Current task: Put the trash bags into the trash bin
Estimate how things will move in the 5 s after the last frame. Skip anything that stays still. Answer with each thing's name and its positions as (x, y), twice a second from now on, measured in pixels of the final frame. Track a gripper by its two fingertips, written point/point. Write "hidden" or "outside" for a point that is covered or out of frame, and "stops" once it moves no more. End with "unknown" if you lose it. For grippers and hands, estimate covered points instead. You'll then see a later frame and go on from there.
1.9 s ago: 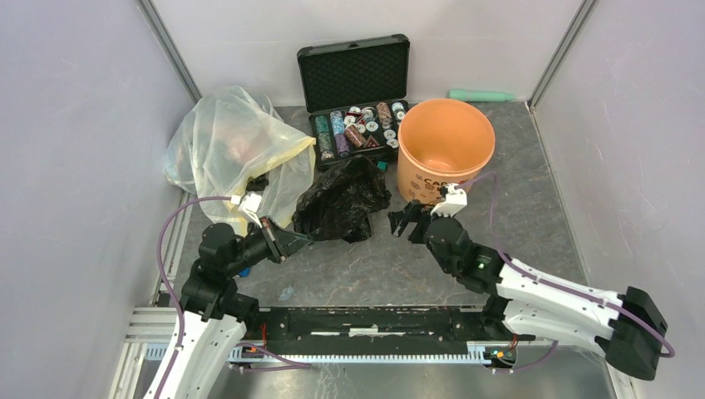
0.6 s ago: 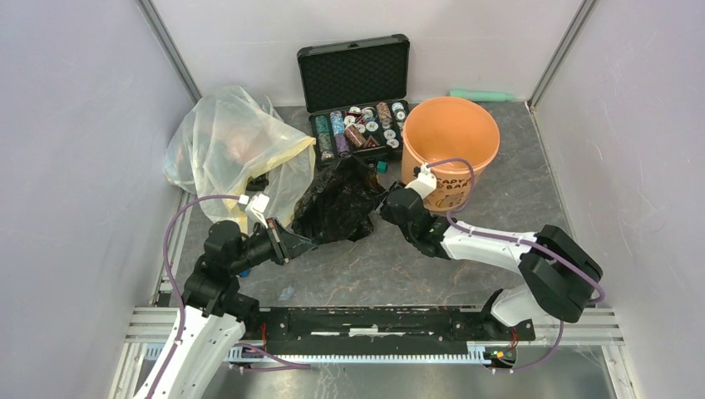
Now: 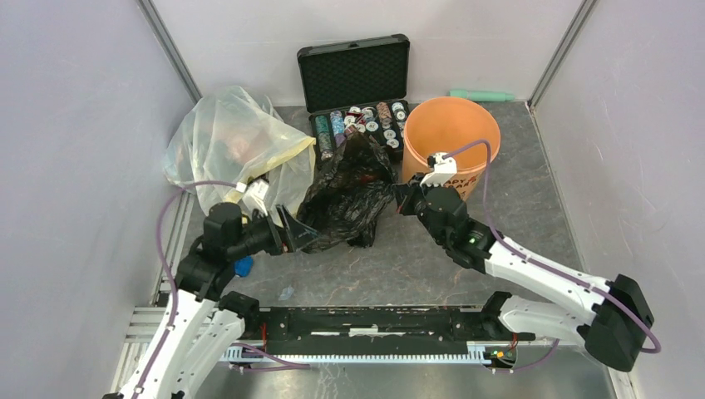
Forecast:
black trash bag: (349, 196) (361, 195) (364, 202) (362, 204) (362, 197) (362, 190) (353, 143) (362, 199) (367, 210) (385, 185) (433, 143)
robot's left gripper: (302, 236)/(319, 233) (294, 200)/(316, 196) (308, 180)/(331, 178) (335, 172)/(351, 179) (328, 183)/(347, 191) (335, 172)/(335, 172) (229, 72)/(229, 72) (317, 231)/(317, 231) (302, 209)/(302, 209) (308, 154)/(308, 154) (340, 107)/(340, 107)
robot's right gripper: (394, 185)/(394, 185) (393, 198)/(393, 198) (391, 216)/(391, 216) (394, 221)/(394, 221) (395, 222)/(395, 222) (396, 209)/(396, 209) (488, 75)/(488, 75) (408, 252)/(408, 252) (417, 209)/(417, 209) (458, 135)/(458, 135) (531, 80)/(531, 80)

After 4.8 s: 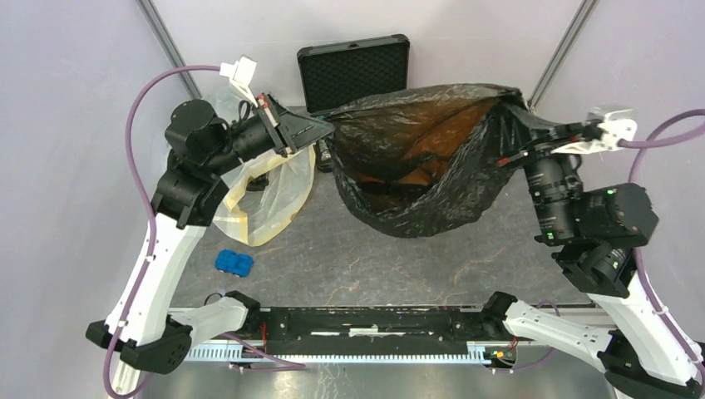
black trash bag: (422, 155) (454, 119) (449, 120) (449, 108) (451, 87) (465, 75) (463, 75) (461, 76) (457, 88) (455, 101) (458, 107)
robot's left gripper: (334, 125)/(334, 125) (352, 75)/(352, 75) (371, 71)/(371, 71) (380, 50)/(380, 50) (382, 32)/(382, 32) (387, 32)/(387, 32) (387, 41)/(387, 41) (384, 56)/(384, 56) (375, 61)/(375, 61) (383, 66)/(383, 66) (419, 78)/(419, 78)
robot's right gripper: (502, 100)/(502, 100) (539, 60)/(539, 60) (519, 58)/(519, 58) (504, 42)/(504, 42) (510, 22)/(510, 22) outside (521, 9)/(521, 9) (515, 15)/(515, 15) (511, 38)/(511, 38) (525, 51)/(525, 51) (526, 56)/(526, 56)

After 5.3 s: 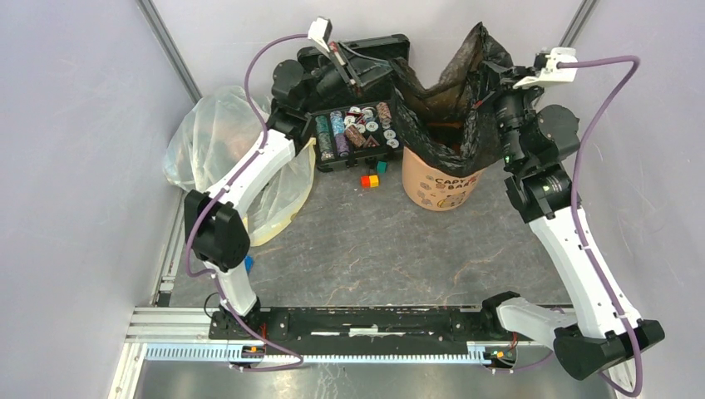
black trash bag: (455, 109) (451, 108) (450, 103) (449, 98) (447, 101) (445, 109) (444, 113) (448, 117) (459, 119) stops
robot's left gripper: (396, 65)/(396, 65) (387, 63)/(387, 63) (390, 63)/(390, 63) (391, 64)/(391, 64) (397, 66)/(397, 66) (403, 73)/(403, 73) (407, 77)/(407, 77) (409, 79)/(409, 79) (451, 73)/(451, 73) (442, 91)/(442, 91) (438, 85)/(438, 85)
robot's right gripper: (487, 61)/(487, 61) (474, 72)/(506, 73) (516, 103)/(534, 105) (490, 141)/(490, 141) (454, 144)/(454, 144) (489, 126)/(501, 128) (470, 89)/(507, 97) (476, 97)/(498, 104) (536, 107)/(536, 107) (527, 113)/(529, 113) (492, 112)/(532, 106)

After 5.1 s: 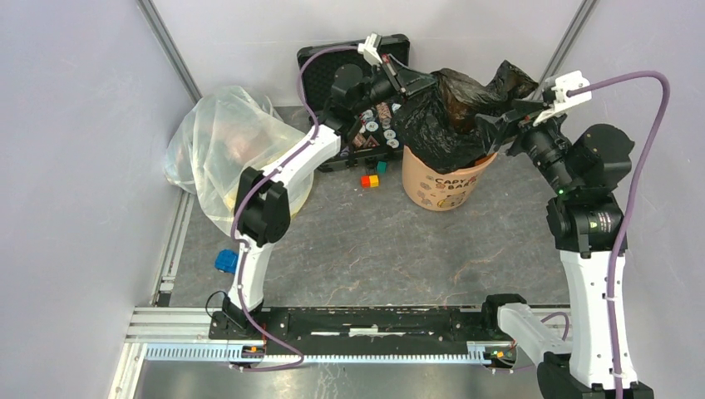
black trash bag: (462, 117) (462, 111) (468, 112) (471, 117) (463, 123) (453, 125) (454, 128) (454, 129) (456, 128) (462, 141) (461, 150)
robot's left gripper: (438, 78)/(438, 78) (436, 68)/(436, 68) (431, 73)/(431, 73) (431, 75)/(431, 75) (425, 93)/(425, 93) (407, 101)/(407, 101) (402, 105)/(402, 105) (399, 107)/(399, 107) (393, 111)/(393, 111) (382, 140)/(382, 140) (383, 150)/(383, 150)
robot's right gripper: (479, 114)/(514, 101) (399, 146)/(399, 146) (417, 142)/(417, 142) (456, 136)/(456, 136) (449, 137)/(460, 133) (483, 116)/(516, 115) (503, 129)/(531, 136) (494, 137)/(508, 143) (506, 141)/(506, 141) (505, 174)/(505, 174) (505, 180)/(505, 180)

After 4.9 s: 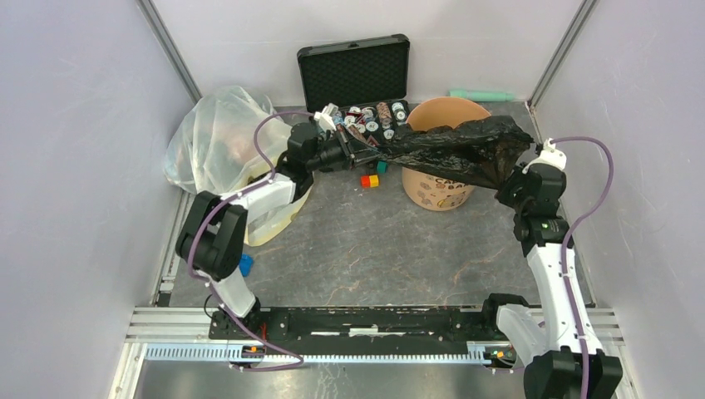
black trash bag: (462, 150) (459, 149) (459, 148) (458, 148) (456, 147) (454, 147) (454, 147) (449, 139) stops
robot's left gripper: (382, 152)/(382, 152) (391, 138)/(391, 138) (390, 138)/(392, 136) (374, 133)/(380, 129) (379, 121)/(389, 127) (406, 114)/(414, 130) (419, 132)/(419, 132) (419, 104)/(419, 104) (405, 93)/(405, 93) (409, 97)/(409, 97) (411, 102)/(411, 102)
robot's right gripper: (503, 183)/(503, 183) (505, 173)/(510, 175) (498, 158)/(525, 166) (502, 142)/(539, 144) (492, 129)/(522, 123) (488, 122)/(516, 114) (486, 121)/(513, 113) (496, 104)/(512, 100) (501, 107)/(519, 105) (509, 106)/(512, 106) (499, 111)/(502, 112)

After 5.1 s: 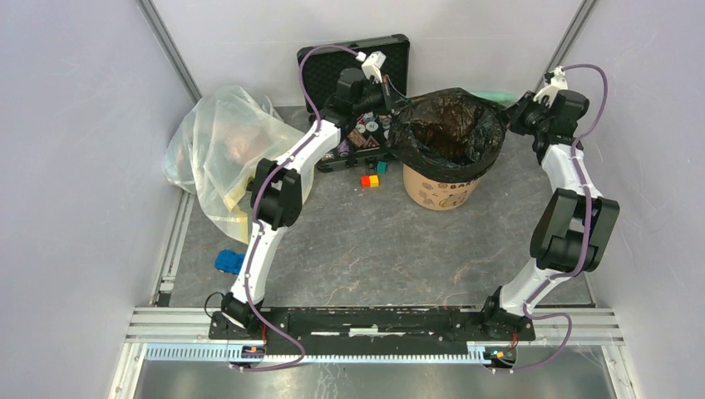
robot's left gripper: (411, 103)/(411, 103) (407, 126)/(407, 126) (398, 132)/(403, 131) (365, 112)/(379, 108) (372, 140)/(380, 136) (386, 149)/(390, 146) (390, 157)/(394, 154) (391, 156)/(395, 153) (397, 152)/(397, 152) (397, 155)/(397, 155) (400, 157)/(400, 157)
robot's right gripper: (499, 114)/(501, 115) (489, 142)/(490, 143) (491, 140)/(504, 144) (516, 139)/(540, 149) (502, 159)/(519, 166) (486, 173)/(497, 180) (501, 173)/(513, 180) (494, 129)/(494, 129) (436, 138)/(436, 138) (441, 168)/(441, 168) (441, 185)/(441, 185)

